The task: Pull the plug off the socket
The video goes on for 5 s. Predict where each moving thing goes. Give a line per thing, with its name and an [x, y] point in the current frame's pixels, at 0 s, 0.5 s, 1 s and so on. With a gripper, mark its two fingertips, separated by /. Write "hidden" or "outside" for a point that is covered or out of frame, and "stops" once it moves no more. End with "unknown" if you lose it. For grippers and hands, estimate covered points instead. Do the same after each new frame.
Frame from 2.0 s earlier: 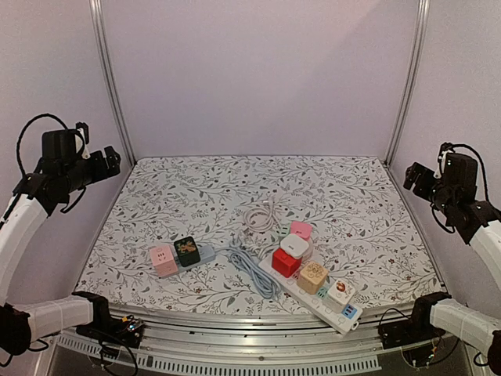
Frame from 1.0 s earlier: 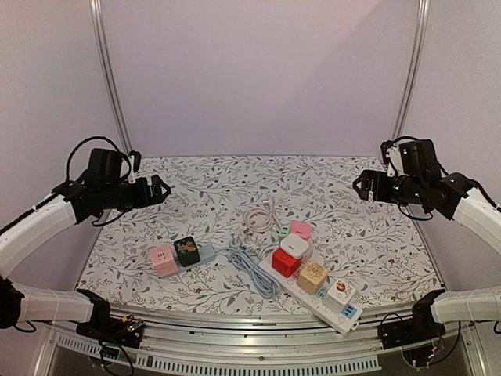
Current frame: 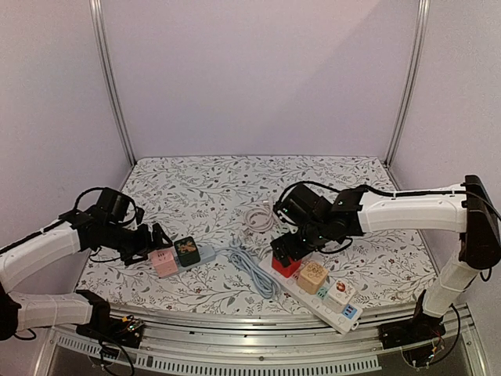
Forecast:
pink cube adapter: [164, 261] [171, 261] [209, 251] [216, 247] [218, 249] [232, 266] [237, 273] stops
dark green cube adapter: [186, 251] [194, 249] [230, 238] [238, 235] [240, 237] [251, 250] [254, 256] stops
light blue power strip: [188, 261] [195, 259] [230, 248] [237, 245] [238, 246] [241, 252] stops
bundled light blue cord: [254, 271] [258, 270] [285, 259] [292, 256] stops
long white power strip: [310, 293] [312, 291] [329, 275] [333, 271] stops
red cube adapter: [286, 262] [291, 258] [321, 238] [327, 233] [327, 233] [327, 233] [327, 233] [327, 233] hidden hidden hidden
tan cube adapter: [312, 277] [314, 275] [334, 259] [338, 255] stops
white printed cube adapter: [340, 295] [338, 295] [347, 283] stops
coiled pale pink cable: [261, 217] [264, 216] [297, 198] [305, 194] [306, 193] [306, 193] hidden hidden [306, 193] stops
robot's left gripper: [148, 257]/[172, 244] [160, 264]/[180, 253] [204, 259]/[225, 255] [195, 239]/[220, 239] [206, 229]/[230, 228] [217, 254]/[239, 255] [209, 250]/[234, 253] [216, 260]/[240, 262] [221, 263]/[244, 269] [221, 265]/[245, 275] [224, 264]/[245, 274]
robot's right gripper: [275, 256]/[303, 241] [278, 255]/[305, 242] [310, 234]/[337, 228] [316, 216]/[347, 210] [302, 220]/[333, 213] [294, 220]/[325, 214] [267, 236]/[295, 228] [256, 248]/[285, 242] [255, 248]/[284, 243] [259, 249]/[288, 243] [259, 247]/[289, 242]

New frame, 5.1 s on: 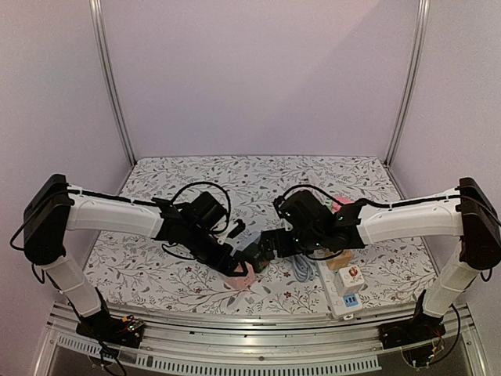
pink cube adapter: [237, 274] [235, 274] [233, 274] [232, 273] [233, 270] [236, 265] [241, 262] stops
dark green cube adapter: [254, 257] [252, 257] [250, 257] [249, 257] [251, 256] [256, 253] [263, 251] [266, 252] stops
light blue power strip: [241, 253] [240, 254] [238, 254] [238, 255] [240, 256] [245, 258] [250, 256] [251, 254] [251, 256] stops
bundled light blue cord: [296, 255] [297, 256] [299, 257] [300, 257] [303, 260] [307, 264] [310, 271] [311, 275] stops
robot's left gripper: [225, 265]/[245, 274] [220, 267]/[238, 271] [219, 265]/[235, 266] [219, 266]/[234, 266] [216, 263]/[234, 265] [207, 242]/[229, 258] [218, 241]/[235, 271] [231, 243]/[245, 275] [238, 251]/[248, 274] [240, 253]/[248, 276] [240, 255]/[248, 277]
robot's right gripper: [258, 248]/[288, 243] [253, 254]/[281, 247] [246, 264]/[272, 253] [244, 263]/[264, 253] [243, 262]/[258, 254] [249, 257]/[265, 252] [256, 255]/[273, 251] [256, 258]/[273, 255] [255, 259]/[272, 257] stops

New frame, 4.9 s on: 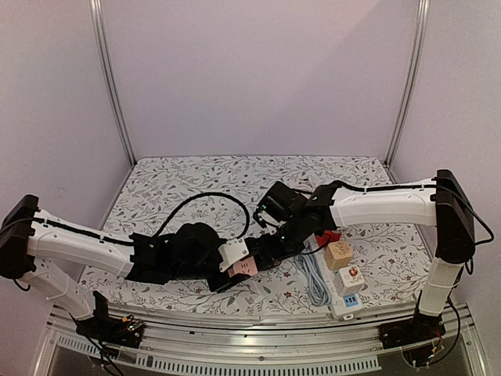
pink cube adapter: [243, 264] [244, 263] [244, 262] [245, 260] [247, 258] [248, 257] [249, 255] [242, 260] [235, 268] [234, 271] [233, 272]
dark green cube adapter: [267, 255] [268, 255] [269, 255] [271, 255] [273, 254] [275, 253] [276, 252] [273, 252] [275, 235] [349, 207] [381, 212]
light blue power strip: [253, 258] [253, 258] [254, 257] [255, 256] [256, 255] [257, 254] [258, 253] [256, 260] [255, 268] stops
bundled light blue cord: [312, 277] [312, 278] [313, 280] [314, 281] stops
robot's left gripper: [240, 255]/[248, 277] [240, 254]/[248, 276] [239, 252]/[248, 273] [239, 252]/[248, 273] [242, 248]/[251, 269] [243, 248]/[252, 268] [244, 247]/[252, 267] [242, 247]/[251, 266] [230, 259]/[239, 276] [229, 260]/[239, 275] [226, 252]/[243, 273]
robot's right gripper: [257, 262]/[273, 257] [257, 260]/[274, 257] [259, 263]/[275, 259] [260, 261]/[277, 257] [264, 258]/[281, 256] [266, 258]/[283, 253] [266, 254]/[283, 254] [267, 258]/[285, 254] [264, 237]/[283, 233] [345, 193]/[363, 195] [380, 214]/[396, 218]

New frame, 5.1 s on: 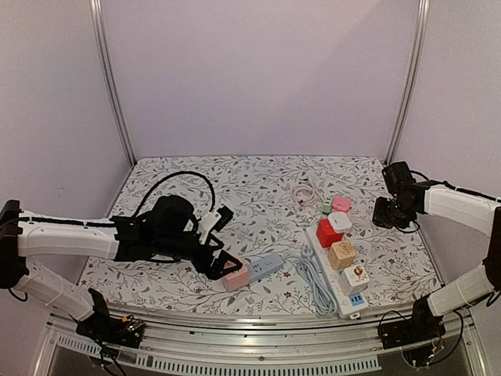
pink cube adapter: [233, 273] [233, 273] [233, 273] [233, 273] [233, 273] [233, 273] [233, 273] [233, 266] [231, 264] [228, 262] [227, 261]
dark green cube adapter: [383, 218] [377, 229] [376, 237] [376, 239] [376, 239] [376, 239] [376, 239] hidden hidden hidden hidden
light blue power strip: [255, 270] [255, 270] [255, 270] [255, 270] [255, 270] [255, 270] hidden [244, 268] [239, 266] [235, 264] [234, 263]
bundled light blue cord: [316, 284] [316, 284] [316, 284] [316, 284] [316, 284] [316, 284] [316, 284] [315, 279] [308, 272] [305, 270] [305, 269]
robot's left gripper: [223, 246]/[241, 265] [209, 236]/[228, 250] [198, 230]/[219, 238] [189, 230]/[211, 231] [183, 231]/[206, 231] [178, 236]/[202, 236] [179, 237]/[202, 236] [191, 245]/[210, 238] [212, 261]/[229, 252] [222, 251]/[236, 242] [223, 251]/[237, 242]
robot's right gripper: [376, 216]/[392, 220] [370, 222]/[390, 227] [368, 208]/[395, 215] [288, 223]/[320, 215] [234, 260]/[265, 245] [220, 278]/[249, 263] [223, 279]/[242, 269] [226, 275]/[244, 266] [217, 267]/[234, 256] stops

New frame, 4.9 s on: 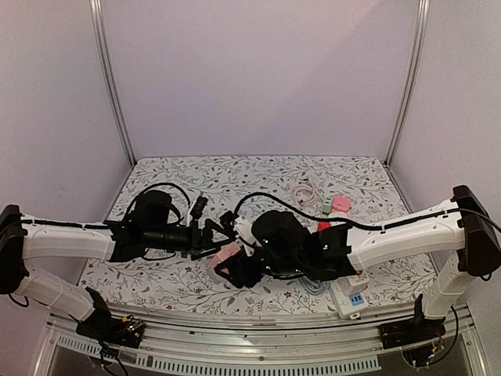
pink cube adapter: [227, 261] [228, 263] [230, 264] [232, 266] [236, 267] [229, 272] [222, 276] [222, 276] [220, 274] [217, 279] [233, 240]
light blue power strip: [234, 262] [235, 264] [236, 265] [239, 267] [243, 268] [234, 270] [225, 273] [225, 273] [222, 273] [218, 274] [215, 278]
bundled light blue cord: [305, 269] [306, 270] [307, 271] [309, 273] [312, 274] [301, 267] [292, 262] [292, 262] [290, 262] hidden [287, 263]
robot's left gripper: [221, 248]/[235, 239] [227, 257]/[239, 249] [232, 257]/[238, 253] [232, 256]/[237, 253] [224, 257]/[237, 249] [226, 267]/[240, 256] [233, 267]/[239, 261] [234, 265]/[238, 262] [231, 268]/[235, 264] [229, 266]/[233, 262] [223, 271]/[227, 268]
robot's right gripper: [216, 269]/[232, 257] [218, 274]/[233, 261] [219, 274]/[235, 262] [225, 270]/[241, 262] [229, 268]/[244, 262] [224, 281]/[237, 266] [214, 286]/[225, 267] [214, 285]/[225, 267] [213, 284]/[224, 268] [209, 288]/[222, 269] [218, 253]/[234, 240]

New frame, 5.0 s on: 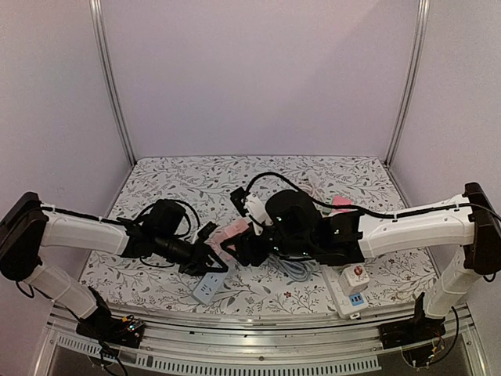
pink cube adapter: [234, 237] [291, 201] [380, 204] [380, 216] [375, 212] [373, 209] hidden hidden hidden hidden hidden
light blue power strip: [215, 278] [197, 241] [172, 221] [173, 233] stops
bundled light blue cord: [287, 263] [241, 234] [205, 202] [204, 207] stops
long white power strip: [336, 270] [336, 270] [336, 270] [336, 270] [336, 270] [336, 270] [336, 270] [334, 270] [329, 271] [323, 269] [323, 269]
red cube adapter: hidden [330, 233] [330, 233] [330, 233] [330, 233] [330, 233] [330, 233] [325, 234] [314, 237] [301, 242] [301, 242]
tan cube adapter: [341, 255] [341, 255] [341, 255] [341, 255] [341, 255] [341, 255] [341, 255] [339, 255] [333, 256] [326, 255] [326, 255]
white rounded square adapter: hidden hidden [340, 222] [340, 222] [340, 222] [340, 222] [340, 222] [334, 221] [321, 221] [306, 224] [306, 224]
robot's left gripper: [222, 271]/[227, 269] [197, 236]/[202, 233] [172, 217]/[177, 213] [160, 222]/[178, 211] [148, 213]/[169, 202] [153, 213]/[173, 202] [157, 214]/[177, 203] [157, 215]/[177, 204] [158, 217]/[178, 206] [158, 222]/[178, 211] [158, 221]/[178, 210]
robot's right gripper: [220, 249]/[236, 237] [283, 202]/[303, 197] [373, 198]/[391, 203] [373, 210]/[389, 215] [365, 210]/[391, 217] [345, 201]/[366, 209] [335, 221]/[351, 228] [333, 220]/[342, 223] [323, 223]/[330, 225] [310, 230]/[319, 230] [310, 228]/[325, 227]

